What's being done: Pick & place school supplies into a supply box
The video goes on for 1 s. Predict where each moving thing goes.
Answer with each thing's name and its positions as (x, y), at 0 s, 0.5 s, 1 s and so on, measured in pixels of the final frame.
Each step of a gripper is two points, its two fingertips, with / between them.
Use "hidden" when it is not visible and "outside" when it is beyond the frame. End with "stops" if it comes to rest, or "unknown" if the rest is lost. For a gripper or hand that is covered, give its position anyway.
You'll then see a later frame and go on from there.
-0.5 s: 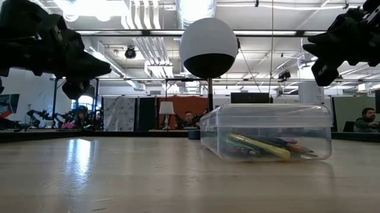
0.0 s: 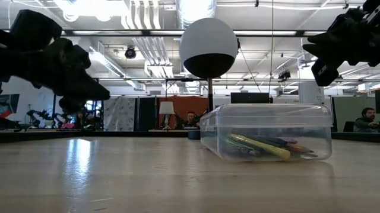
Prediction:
robot's left gripper: (111, 95)/(110, 93) (106, 112)/(106, 110) (102, 125)/(102, 123)

